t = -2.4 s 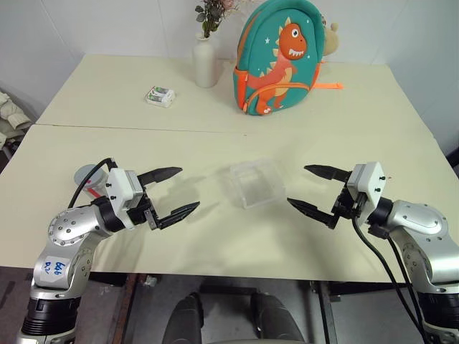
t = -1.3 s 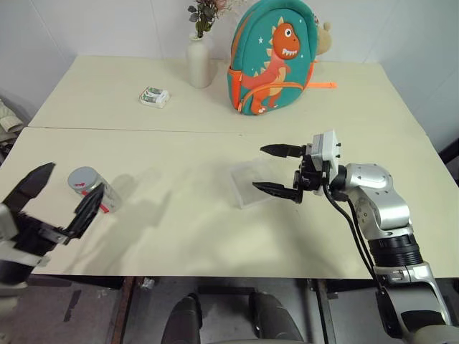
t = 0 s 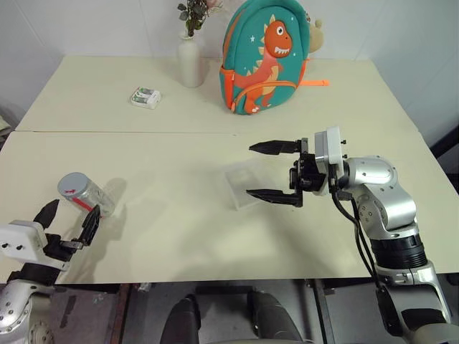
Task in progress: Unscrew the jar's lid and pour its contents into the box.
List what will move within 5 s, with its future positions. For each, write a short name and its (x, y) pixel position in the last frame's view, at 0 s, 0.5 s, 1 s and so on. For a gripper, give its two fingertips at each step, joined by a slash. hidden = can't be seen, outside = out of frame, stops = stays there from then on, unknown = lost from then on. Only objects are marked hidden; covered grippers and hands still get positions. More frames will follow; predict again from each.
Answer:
silver jar with red stripe: (88, 196) (86, 196) (96, 187) (146, 169) (186, 173) (220, 176) (223, 175) (225, 178) (226, 181) (219, 178) (217, 176)
gray lid with red mark: (73, 185) (70, 184) (85, 176) (135, 151) (181, 155) (219, 158) (221, 158) (224, 160) (224, 164) (218, 161) (216, 157)
left gripper: (59, 199)/(98, 205) (61, 190)/(99, 190) (83, 181)/(111, 181) (140, 156)/(162, 168) (183, 159)/(199, 175) (218, 161)/(229, 181) (221, 160)/(232, 180) (224, 162)/(236, 182) (225, 165)/(237, 187) (218, 163)/(232, 184) (216, 161)/(230, 180)
right gripper: (249, 148)/(246, 191) (251, 145)/(245, 186) (252, 143)/(245, 184) (252, 140)/(241, 180) (238, 140)/(224, 175) (227, 139)/(210, 170) (222, 141)/(208, 167) (220, 145)/(211, 169) (223, 146)/(220, 176) (226, 137)/(224, 173) (222, 133)/(217, 172)

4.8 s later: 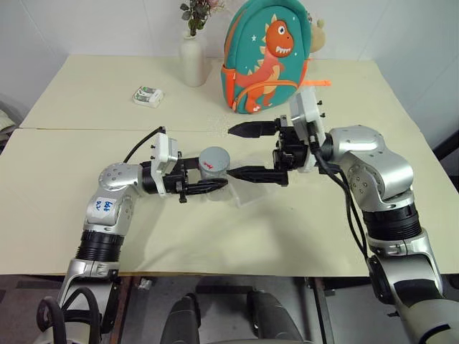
silver jar with red stripe: (215, 176) (217, 175) (218, 175) (219, 178) (220, 179) (221, 180) (221, 180) (221, 180) (221, 179) stops
gray lid with red mark: (214, 159) (216, 157) (217, 156) (218, 159) (218, 160) (220, 161) (219, 162) (219, 161) (220, 160) (222, 161) (223, 163)
left gripper: (214, 161)/(228, 182) (216, 161)/(230, 179) (217, 161)/(231, 178) (219, 164)/(233, 182) (219, 165)/(233, 183) (221, 166)/(234, 184) (220, 166)/(234, 184) (220, 166)/(234, 184) (221, 166)/(235, 183) (222, 167)/(236, 184) (224, 168)/(237, 186)
right gripper: (227, 131)/(226, 172) (229, 133)/(223, 169) (241, 132)/(233, 165) (247, 130)/(236, 159) (221, 135)/(211, 167) (232, 135)/(221, 164) (251, 132)/(240, 159) (226, 137)/(216, 167) (218, 137)/(209, 168) (239, 134)/(230, 163) (239, 138)/(231, 166)

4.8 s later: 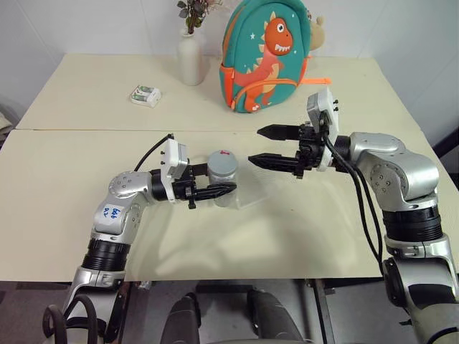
silver jar with red stripe: (224, 181) (224, 181) (225, 181) (224, 179) (224, 181) (224, 181) (225, 181) (225, 181) (225, 181) (224, 181) (213, 177)
gray lid with red mark: (223, 163) (224, 163) (224, 162) (222, 160) (223, 163) (223, 163) (223, 163) (224, 163) (225, 156) (229, 125) (279, 155)
left gripper: (224, 168)/(237, 186) (224, 168)/(237, 186) (225, 167)/(238, 186) (224, 166)/(237, 183) (224, 168)/(237, 186) (224, 168)/(237, 186) (225, 168)/(238, 186) (225, 168)/(238, 186) (225, 168)/(238, 186) (224, 169)/(238, 187) (213, 165)/(227, 183)
right gripper: (257, 132)/(248, 158) (212, 148)/(204, 178) (214, 145)/(205, 174) (229, 146)/(222, 176) (252, 143)/(243, 168) (237, 143)/(231, 171) (220, 146)/(215, 177) (215, 150)/(209, 181) (217, 144)/(210, 169) (224, 114)/(212, 135) (278, 145)/(263, 162)

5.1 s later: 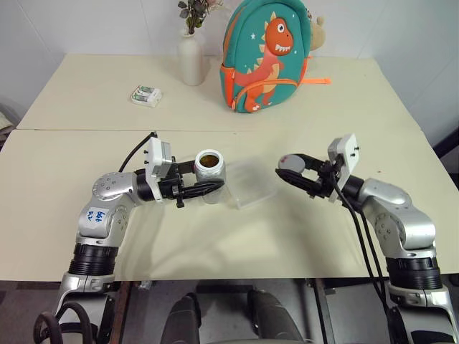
silver jar with red stripe: (210, 176) (209, 175) (207, 169) (203, 158) (209, 145) (225, 126) (229, 124) (224, 123) (219, 130) (228, 132) (250, 108)
gray lid with red mark: (291, 164) (304, 184) (310, 194) (310, 194) (311, 194) stops
left gripper: (211, 164)/(224, 182) (209, 162)/(223, 180) (207, 157)/(221, 175) (204, 148)/(216, 165) (212, 138)/(223, 148) (231, 126)/(240, 120) (235, 121)/(243, 121) (229, 115)/(236, 123) (214, 123)/(231, 135) (227, 125)/(242, 135) (255, 112)/(266, 107)
right gripper: (290, 155)/(275, 171) (306, 172)/(288, 184) (314, 168)/(296, 186) (312, 142)/(298, 176) (310, 133)/(295, 170) (311, 131)/(292, 162) (312, 129)/(292, 158) (313, 127)/(292, 156) (313, 134)/(293, 163) (314, 138)/(294, 166) (312, 131)/(292, 158)

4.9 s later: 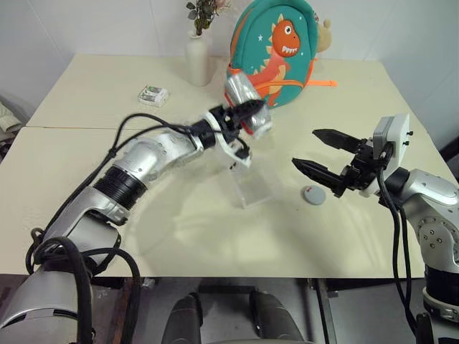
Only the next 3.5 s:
silver jar with red stripe: (248, 105) (256, 120) (216, 100) (160, 128) (146, 144) (141, 150) stops
small brown pill: hidden (252, 185) (249, 183) (247, 182) (246, 183) (244, 183) stops
left gripper: (253, 107)/(265, 102) (263, 129)/(273, 125) (215, 99)/(224, 86) (152, 123)/(171, 123) (136, 137)/(158, 138) (123, 151)/(156, 160) (127, 158)/(153, 179) (160, 155)/(174, 192)
right gripper: (312, 132)/(292, 160) (311, 126)/(290, 152) (310, 128)/(290, 153) (287, 140)/(274, 171) (276, 146)/(266, 180) (273, 146)/(263, 181) (281, 153)/(271, 187) (307, 166)/(298, 201)

